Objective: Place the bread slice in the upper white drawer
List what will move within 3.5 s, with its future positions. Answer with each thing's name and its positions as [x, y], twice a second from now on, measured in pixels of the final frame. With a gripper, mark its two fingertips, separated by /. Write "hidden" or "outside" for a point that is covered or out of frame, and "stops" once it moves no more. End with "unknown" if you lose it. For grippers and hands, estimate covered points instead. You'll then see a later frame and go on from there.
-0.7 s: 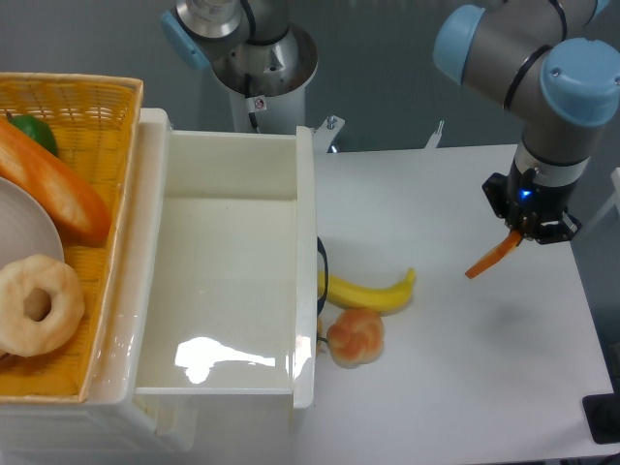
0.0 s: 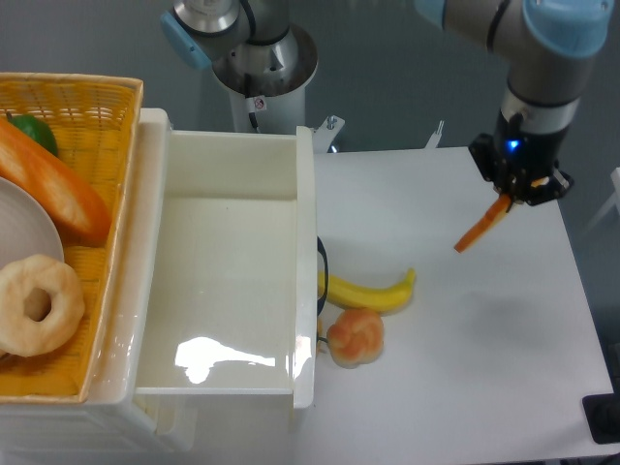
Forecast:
bread slice: [483, 223] [410, 227] [336, 232] [268, 258] [202, 301] [195, 306] stops
gripper: [511, 206]/[511, 206] [438, 207]/[438, 207] [356, 207]/[356, 207] [308, 233]/[287, 223] [314, 250]/[252, 221] [383, 234]/[318, 213] [480, 197]/[417, 183] [516, 229]/[460, 204]

